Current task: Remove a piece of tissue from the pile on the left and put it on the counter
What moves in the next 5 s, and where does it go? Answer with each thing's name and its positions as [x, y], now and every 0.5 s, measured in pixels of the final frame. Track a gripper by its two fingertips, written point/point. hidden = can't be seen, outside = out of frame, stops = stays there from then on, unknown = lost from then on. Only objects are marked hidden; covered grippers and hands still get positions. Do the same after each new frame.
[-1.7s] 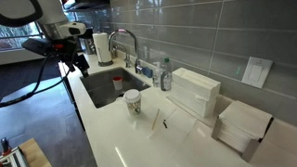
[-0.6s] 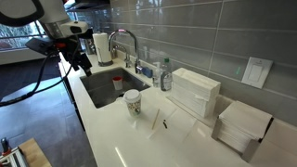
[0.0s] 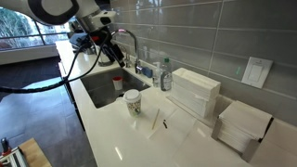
gripper: [124, 66]/[114, 62] [152, 64]/[141, 61] [163, 65]/[152, 61] [164, 64]/[153, 60] [178, 67]/[166, 63] [188, 72]/[175, 68] [194, 77]/[182, 72] [195, 78]/[185, 75] [193, 77]/[189, 76] [191, 76]/[190, 76] [193, 76]/[190, 75]

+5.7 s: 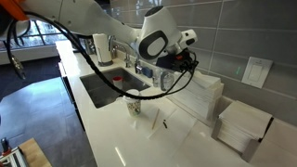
white paper tissue: [199, 78] [200, 71] [203, 63] [206, 51] [203, 39] [193, 26] [179, 19] [165, 17] [158, 16] [164, 23] [167, 45]
gripper: [193, 74]/[192, 73] [193, 69]/[192, 69] [195, 53]/[195, 53] [197, 41]/[197, 41] [191, 33]/[191, 33] [182, 17]/[182, 17] [161, 13]/[161, 13] [145, 12]/[144, 12] [144, 11]/[143, 11] [151, 12]/[150, 13] [157, 38]/[157, 38]

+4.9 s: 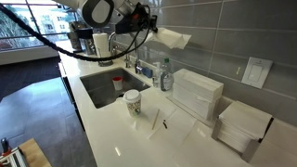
white paper tissue: [167, 38] [168, 66] [168, 94] [172, 122] [187, 146] [188, 157] [198, 160] [206, 156] stops
gripper: [157, 31]/[156, 31] [155, 57]/[154, 57] [150, 80]/[150, 80] [170, 99]/[170, 99] [189, 123]/[189, 123] [191, 144]/[191, 143] [199, 154]/[199, 153] [197, 140]/[196, 129] [181, 110]/[175, 96] [163, 87]/[152, 77] [131, 59]/[118, 52]

